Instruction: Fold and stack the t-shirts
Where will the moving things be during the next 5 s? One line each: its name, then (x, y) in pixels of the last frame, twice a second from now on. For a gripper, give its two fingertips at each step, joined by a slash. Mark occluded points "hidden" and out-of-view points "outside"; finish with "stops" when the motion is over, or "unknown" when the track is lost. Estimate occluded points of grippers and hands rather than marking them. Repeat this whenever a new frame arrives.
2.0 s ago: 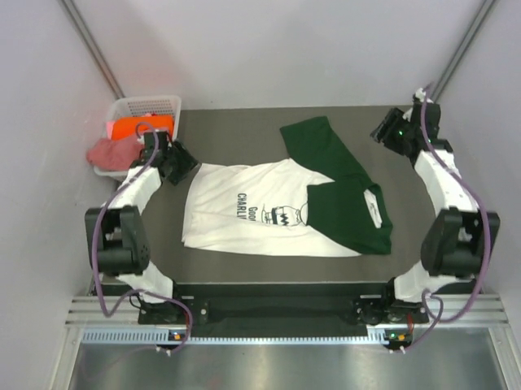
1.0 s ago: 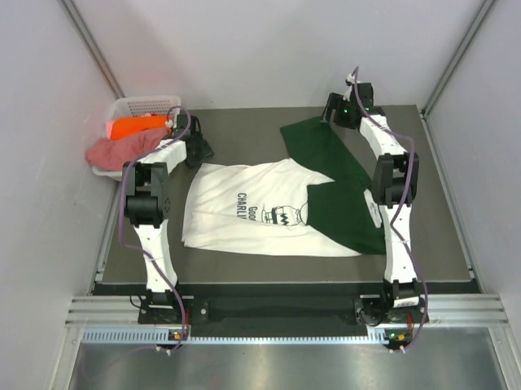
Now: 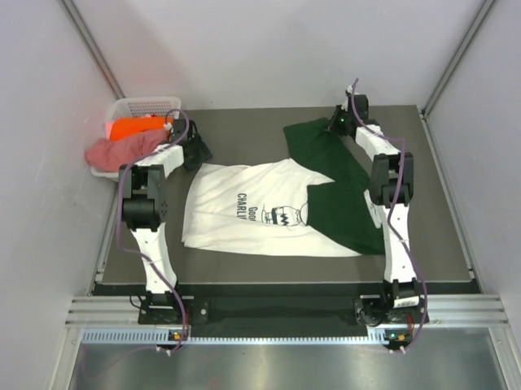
robot's left gripper: (196, 167)/(209, 159) (196, 170)/(210, 162) (200, 174)/(202, 173) (191, 174)/(191, 174) (191, 167)/(191, 167) (192, 164)/(194, 163) (191, 162)/(202, 156) (195, 163)/(195, 163) (193, 158)/(193, 158) (188, 160)/(188, 160) (192, 159)/(192, 159)
robot's right gripper: (324, 129)/(324, 129) (325, 129)/(325, 130) (325, 130)/(326, 130) (333, 134)/(334, 135) (340, 127)/(341, 127) (345, 117)/(346, 117) (344, 117)/(345, 117) (344, 117)/(345, 117) (355, 108)/(355, 108) (360, 121)/(360, 121) (371, 137)/(372, 137)

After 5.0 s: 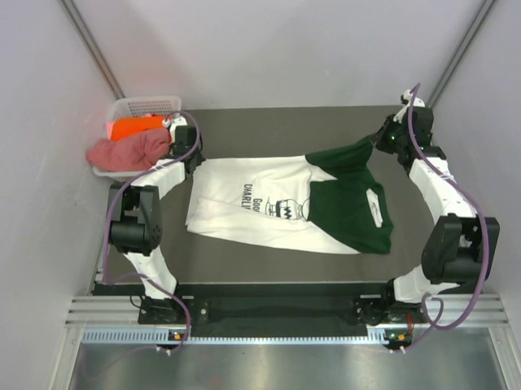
white and green t-shirt: (295, 200) (294, 205) (291, 209) stops
robot's left gripper: (193, 159)/(193, 159) (191, 167)/(191, 167) (191, 179)/(191, 179) (191, 193)/(191, 193) (179, 191)/(191, 182) (213, 173)/(226, 168) (245, 191)/(256, 189) (240, 192)/(249, 190) (229, 192)/(238, 189) stops
robot's right gripper: (372, 138)/(372, 138) (377, 157)/(377, 157) (377, 183)/(377, 183) (377, 208)/(378, 208) (369, 208)/(386, 215) (344, 195)/(360, 198) (337, 195)/(348, 197) (341, 196)/(353, 198) (346, 195)/(347, 195) (340, 202)/(340, 202) (309, 232)/(321, 232)

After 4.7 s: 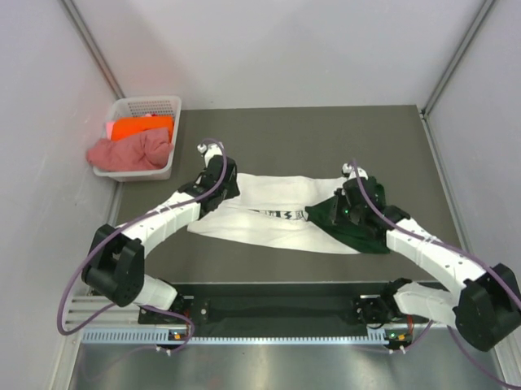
robot's left gripper: (226, 189)/(235, 187) (234, 192)/(243, 191) (279, 216)/(289, 215) (317, 238)/(326, 237) (320, 244)/(329, 243) (312, 245)/(322, 244) (321, 241)/(324, 241) (316, 241)/(324, 241) (320, 245)/(320, 245) (317, 246)/(317, 246) (307, 249)/(313, 248)
robot's right gripper: (331, 214)/(332, 214) (308, 228)/(326, 229) (343, 220)/(357, 225) (360, 240)/(372, 248) (363, 243)/(376, 252) (363, 252)/(369, 256) (364, 251)/(364, 252) (364, 251)/(364, 251) (363, 250)/(364, 251) (364, 254)/(366, 255) (358, 249)/(372, 258)

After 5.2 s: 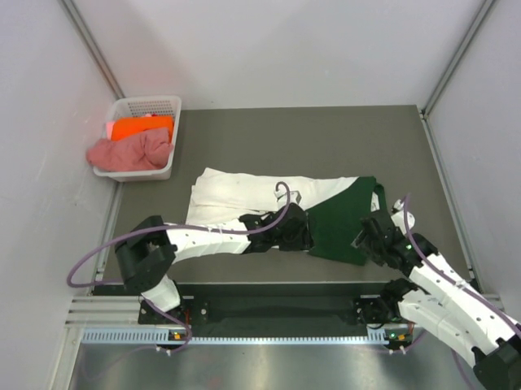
white and green t-shirt: (290, 213) (290, 213) (286, 195) (283, 179) (283, 178) (283, 178) (283, 178) (285, 183) (304, 199) (309, 203) (309, 203)
robot's left gripper: (299, 244)/(313, 244) (239, 204)/(252, 200) (223, 217)/(236, 213) (220, 221)/(233, 217) (245, 227)/(256, 229) (258, 230)/(268, 234) (260, 230)/(262, 232) (272, 238)/(272, 238) (338, 259)/(354, 266) (300, 224)/(319, 229) (239, 221)/(258, 218)
robot's right gripper: (356, 242)/(369, 252) (349, 239)/(360, 248) (354, 215)/(363, 223) (343, 130)/(359, 142) (342, 163)/(356, 171) (335, 160)/(349, 169) (333, 160)/(347, 169) (334, 153)/(348, 162) (340, 146)/(356, 157) (352, 150)/(373, 164) (351, 147)/(369, 159)

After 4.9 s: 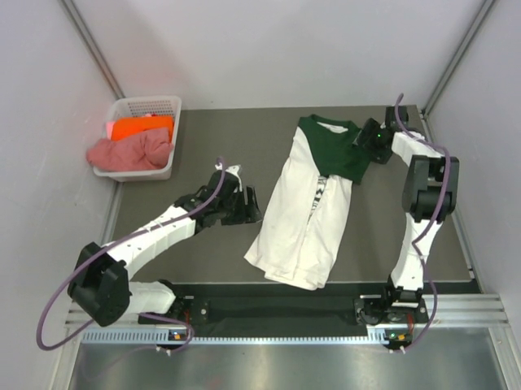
white and green t-shirt: (309, 203) (309, 202) (307, 202) (307, 202) (307, 202) (307, 202) (308, 201) (308, 201) (309, 198) (314, 183) (317, 173)
robot's left gripper: (243, 219)/(262, 217) (229, 226)/(249, 221) (225, 230)/(248, 223) (230, 232)/(251, 227) (239, 247)/(255, 243) (248, 256)/(260, 253) (249, 255)/(262, 253) (255, 254)/(260, 254) (263, 256)/(263, 256) (272, 213)/(272, 213) (285, 173)/(285, 173)
robot's right gripper: (352, 147)/(370, 159) (331, 131)/(347, 141) (328, 136)/(348, 147) (335, 196)/(356, 203) (320, 259)/(333, 263) (320, 273)/(326, 275) (329, 275)/(330, 275) (329, 275)/(330, 275) (331, 265)/(331, 265) (339, 223)/(340, 223) (346, 187)/(346, 188)

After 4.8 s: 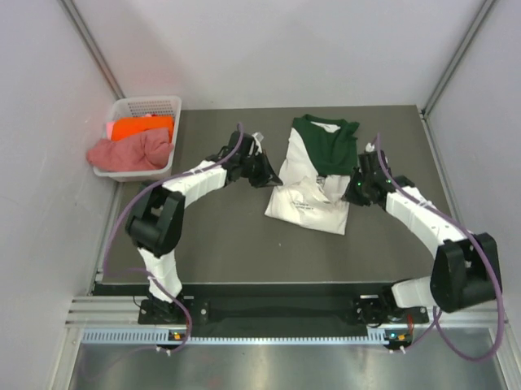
white and green t-shirt: (316, 175) (318, 168) (318, 169) (318, 169) (318, 169) (318, 168) (318, 169) (310, 180) (306, 190) (307, 192) (310, 187)
robot's left gripper: (281, 183)/(281, 183) (287, 158)/(287, 158) (248, 165)/(269, 157) (237, 193)/(255, 184) (250, 201)/(265, 195) (264, 203)/(276, 199) (273, 199)/(274, 199) (263, 216)/(263, 216) (258, 234)/(258, 234) (258, 234)/(258, 234) (262, 214)/(262, 214)
robot's right gripper: (344, 198)/(345, 198) (349, 172)/(350, 172) (351, 176)/(375, 188) (347, 204)/(365, 213) (341, 214)/(355, 221) (339, 211)/(344, 214) (342, 213)/(342, 213) (348, 220)/(348, 220) (344, 235)/(344, 235) (346, 234)/(347, 235) (352, 215)/(353, 215)

